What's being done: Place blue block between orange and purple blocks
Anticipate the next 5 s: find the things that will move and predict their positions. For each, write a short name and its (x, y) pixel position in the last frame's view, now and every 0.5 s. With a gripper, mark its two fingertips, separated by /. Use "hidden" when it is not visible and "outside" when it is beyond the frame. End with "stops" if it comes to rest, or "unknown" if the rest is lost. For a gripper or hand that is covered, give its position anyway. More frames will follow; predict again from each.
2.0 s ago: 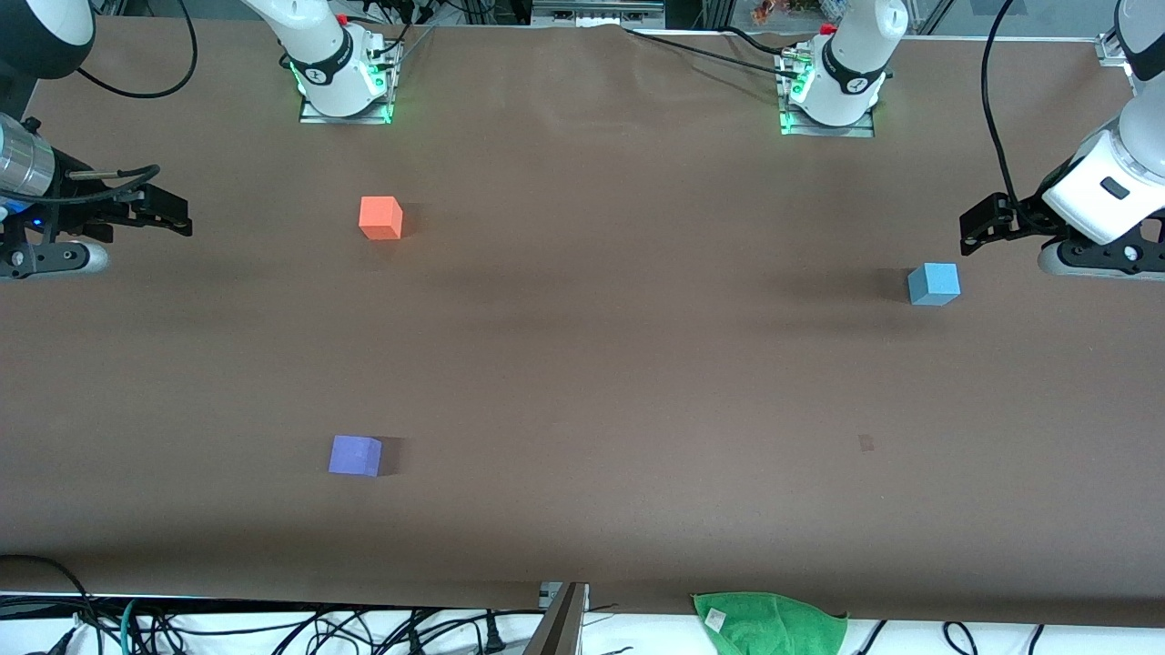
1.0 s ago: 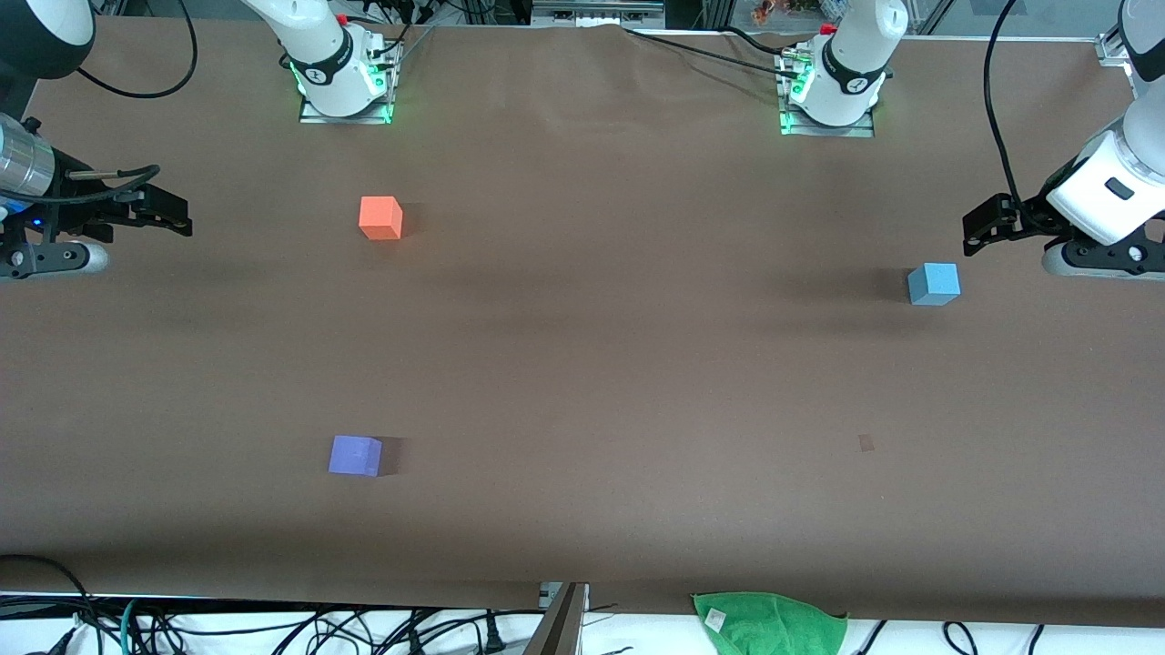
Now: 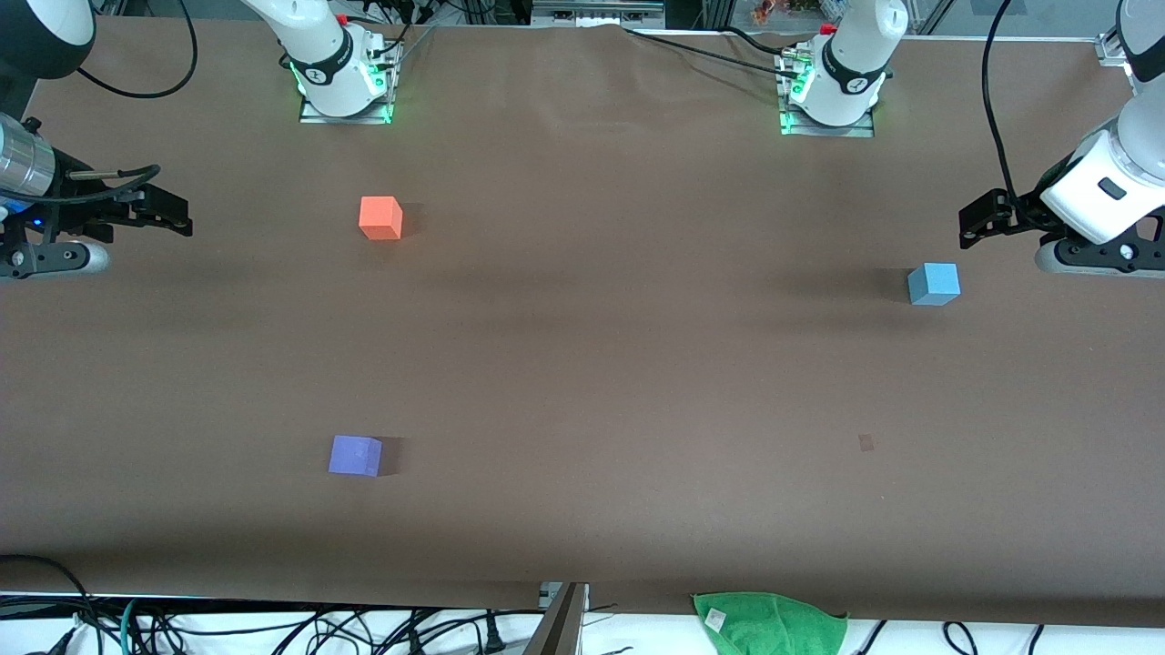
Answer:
robot's left gripper: (964, 242)/(1038, 246) (963, 232)/(1036, 236) (964, 249)/(1033, 251) (968, 252)/(1035, 253) (957, 280)/(1018, 282) (930, 270)/(982, 272) (921, 286)/(969, 292) (914, 282)/(954, 288) (916, 281)/(944, 285) (920, 281)/(948, 284) (943, 298)/(977, 303)

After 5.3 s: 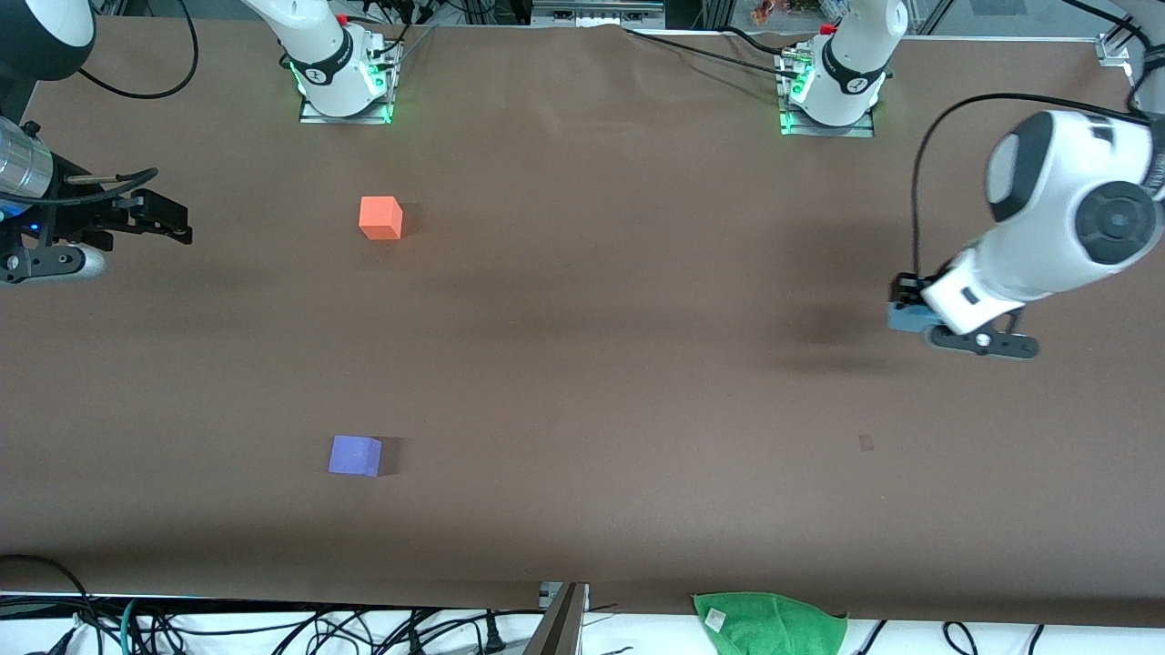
light blue block: (912, 311) hidden hidden hidden hidden hidden hidden (612, 322) stops
robot's left gripper: (897, 302)/(933, 307) (757, 304)/(792, 304) (630, 298)/(661, 298) (599, 312)/(628, 310) (594, 314)/(622, 312) (592, 316)/(630, 314) (587, 320)/(635, 317) (626, 307)/(682, 302) (771, 295)/(839, 284) (920, 263)/(994, 263) (980, 249)/(1058, 262)
robot's right gripper: (114, 244)/(186, 237) (112, 244)/(185, 238) (110, 244)/(183, 239) (115, 246)/(186, 240) (119, 248)/(190, 241) (126, 252)/(195, 245) (146, 265)/(212, 258) (173, 275)/(237, 267) (281, 287)/(345, 282) (425, 295)/(484, 296) (540, 308)/(593, 307)

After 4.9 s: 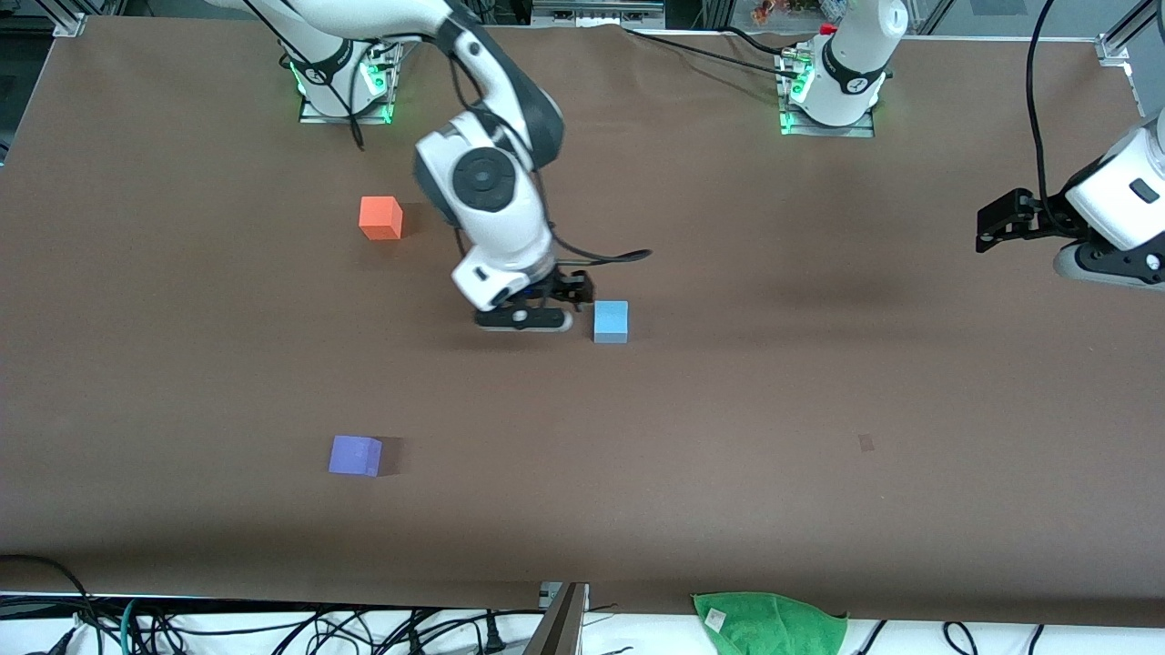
light blue block: (612, 322) (612, 322) (612, 322) (612, 322) (609, 326) (606, 332) (584, 341) (513, 353) (426, 354) (362, 338) (354, 328)
robot's right gripper: (521, 306)/(574, 308) (568, 304)/(617, 305) (581, 294)/(628, 294) (586, 297)/(632, 296) (585, 306)/(632, 305) (596, 311)/(623, 310) (583, 324)/(611, 324) (498, 331)/(529, 332) (400, 336)/(431, 338) (336, 322)/(364, 325) (343, 308)/(369, 310)

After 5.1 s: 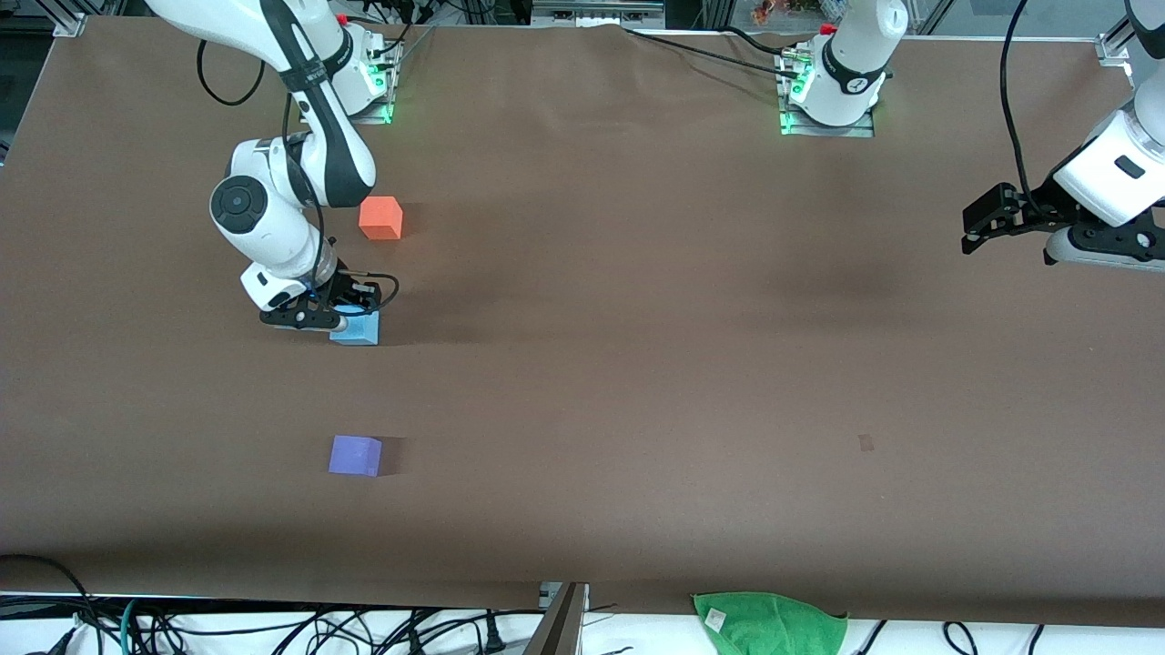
robot's right gripper: (345, 308)/(368, 310) (354, 302)/(376, 304) (357, 304)/(379, 305) (343, 309)/(388, 311) (329, 317)/(380, 314) (249, 316)/(308, 306) (208, 300)/(276, 289) (177, 271)/(247, 260) (149, 247)/(220, 236) (110, 205)/(188, 195) (121, 197)/(198, 186)

